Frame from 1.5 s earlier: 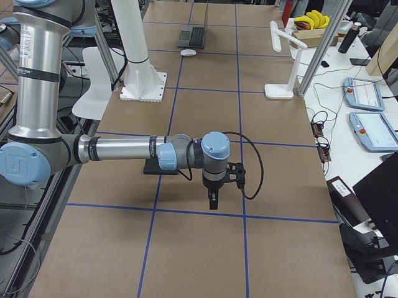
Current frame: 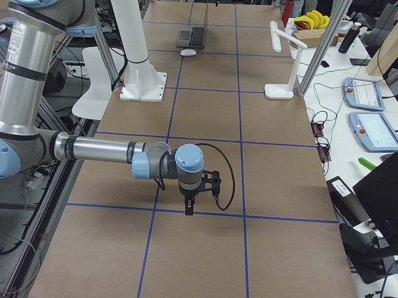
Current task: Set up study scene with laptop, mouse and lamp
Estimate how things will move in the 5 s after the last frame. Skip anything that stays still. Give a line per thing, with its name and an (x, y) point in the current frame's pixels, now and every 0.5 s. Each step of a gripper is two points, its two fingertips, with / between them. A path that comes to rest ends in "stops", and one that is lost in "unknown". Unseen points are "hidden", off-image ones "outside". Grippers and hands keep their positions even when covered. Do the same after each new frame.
grey open laptop: (195, 34) (195, 34) (195, 33) (196, 32) (199, 31) (205, 30) (212, 35) (221, 47) (229, 59) (235, 67) (239, 72)
robot's left gripper: (206, 4)/(216, 7) (203, 11)/(214, 14) (201, 15)/(212, 18) (205, 18)/(208, 19) (206, 17)/(207, 17) (213, 10)/(214, 11) (224, 8)/(225, 8) (230, 18)/(231, 18) (242, 28)/(243, 28) (250, 40)/(251, 40) (254, 50)/(255, 50)
robot's right gripper: (191, 190)/(190, 211) (188, 189)/(188, 210) (187, 190)/(186, 211) (186, 190)/(186, 211) (185, 190)/(184, 211) (183, 190)/(183, 212) (183, 191)/(182, 212) (183, 191)/(182, 212) (181, 191)/(179, 212) stops

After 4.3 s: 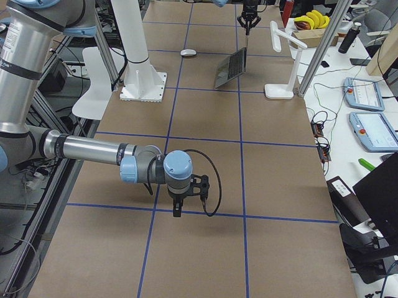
grey open laptop: (234, 65) (237, 70) (241, 74) (242, 76) (244, 77) (247, 77) stops
robot's left gripper: (247, 35)/(248, 35) (254, 45)/(255, 45) (253, 55)/(254, 55) (250, 62)/(250, 62) (254, 63)/(255, 63) (256, 62)/(258, 61) (255, 60)/(263, 57) (242, 46)/(255, 43) (227, 25)/(236, 25) (222, 15)/(227, 15) (218, 14)/(221, 16)
robot's right gripper: (180, 191)/(178, 212) (180, 191)/(178, 213) (179, 193)/(177, 214) (179, 193)/(176, 215) (179, 194)/(176, 215) (179, 193)/(176, 215) (179, 194)/(176, 215) (179, 192)/(177, 213) (183, 187)/(178, 208) (179, 186)/(173, 206) (171, 178)/(166, 197)

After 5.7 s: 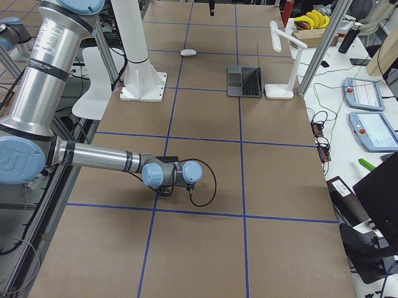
black mouse pad: (161, 165) (161, 165) (161, 165) (161, 165) (162, 164) (174, 157) (189, 151) (202, 137) (215, 120) (227, 104) (229, 97)
robot's right gripper: (161, 171)/(158, 189) (161, 162)/(159, 180) (160, 161)/(159, 178) (160, 162)/(158, 177) (158, 167)/(158, 171) (162, 163)/(162, 163) (181, 149)/(181, 149) (202, 131)/(202, 131) (218, 111)/(218, 111) (220, 98)/(220, 98) (220, 92)/(220, 92)

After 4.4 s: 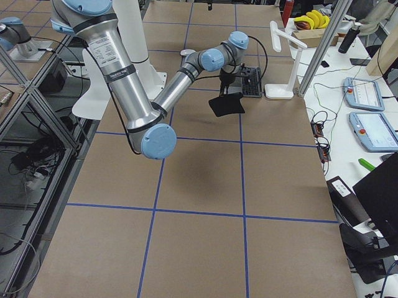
black mouse pad: (226, 105) (228, 98) (230, 91) (229, 97) (227, 107) stops
robot's left gripper: (211, 10)/(210, 11) (211, 8)/(210, 10) (210, 7)/(209, 9) (210, 7)/(209, 8) (211, 7)/(210, 9) (210, 11)/(212, 12) (203, 23)/(206, 26) (200, 37)/(203, 42) (193, 44)/(195, 52) (188, 46)/(189, 55) (187, 47)/(188, 55)
robot's right gripper: (221, 99)/(221, 99) (219, 93)/(219, 93) (223, 85)/(223, 85) (226, 83)/(226, 87) (226, 84)/(226, 93) (221, 99)/(221, 109) (211, 112)/(211, 122) (206, 118)/(207, 129) (205, 122)/(206, 132) stops

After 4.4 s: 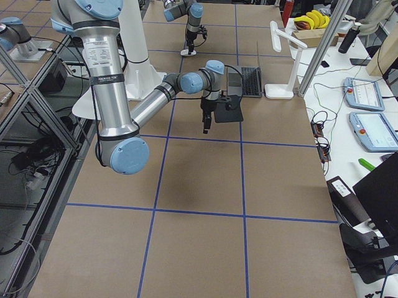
white computer mouse: (188, 53) (188, 53) (188, 53) (188, 53) (189, 52) (194, 53) (200, 57) (206, 63) (215, 74) (220, 85) (220, 95)
robot's left gripper: (188, 46)/(190, 55) (187, 46)/(188, 55) (188, 48)/(189, 56) (188, 50)/(189, 56) (188, 50)/(189, 56) (195, 51)/(195, 56) (199, 54)/(200, 58) (205, 61)/(207, 66) (214, 71)/(216, 77) (222, 85)/(224, 90) (219, 95)/(221, 100)
robot's right gripper: (204, 124)/(205, 134) (204, 124)/(205, 134) (204, 124)/(205, 134) (204, 124)/(205, 134) (206, 126)/(207, 136) (214, 137)/(217, 148) (224, 162)/(230, 176) (232, 189)/(239, 206) (230, 197)/(235, 215) stops

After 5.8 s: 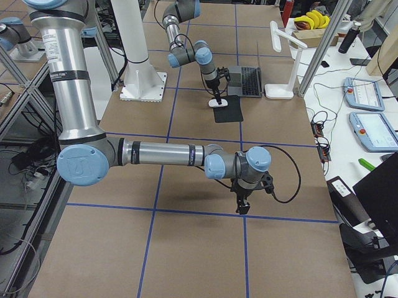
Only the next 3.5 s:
robot's left gripper: (219, 96)/(221, 104) (217, 72)/(219, 81) (219, 46)/(219, 55) (227, 31)/(226, 39) (233, 14)/(231, 22) (236, 7)/(234, 14) (235, 2)/(233, 8) outside/(231, 3)

